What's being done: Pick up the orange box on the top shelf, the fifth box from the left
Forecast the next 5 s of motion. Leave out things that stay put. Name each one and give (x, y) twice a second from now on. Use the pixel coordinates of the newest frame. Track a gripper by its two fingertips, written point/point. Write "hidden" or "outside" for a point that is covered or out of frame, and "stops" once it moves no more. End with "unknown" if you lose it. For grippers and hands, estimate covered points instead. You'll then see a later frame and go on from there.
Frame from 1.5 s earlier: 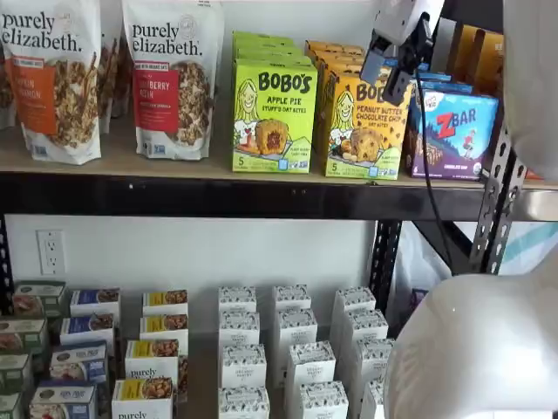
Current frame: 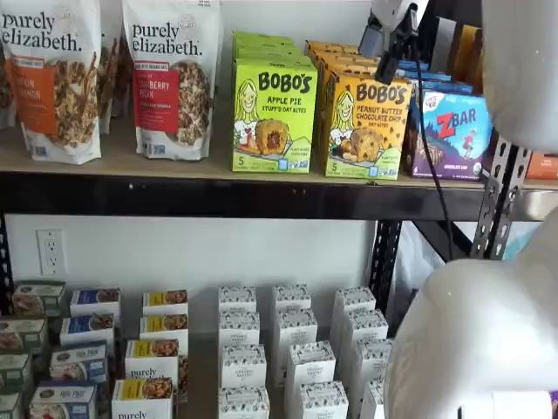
robot gripper: (366, 55)/(383, 82) (369, 64)/(386, 91) (371, 72)/(388, 100) (374, 80)/(391, 108) (377, 84)/(396, 111) (379, 88)/(398, 115) (381, 93)/(398, 118) (384, 97)/(397, 120) (384, 99)/(395, 120) stops

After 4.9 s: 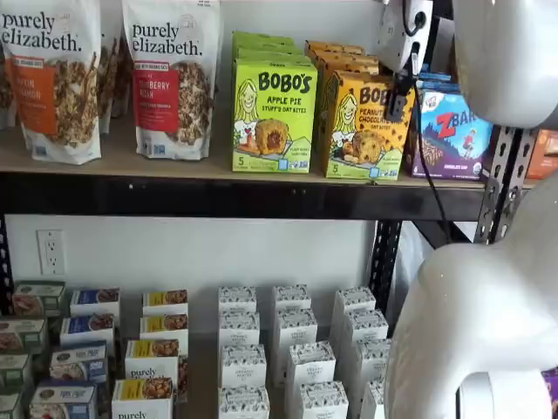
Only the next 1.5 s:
orange Bobo's peanut butter chocolate chip box: (367, 126) (369, 121) (372, 114) (376, 117)
robot gripper: (385, 104)/(393, 120) (387, 98)/(394, 115) (391, 92)/(399, 108) (397, 97)/(407, 115)

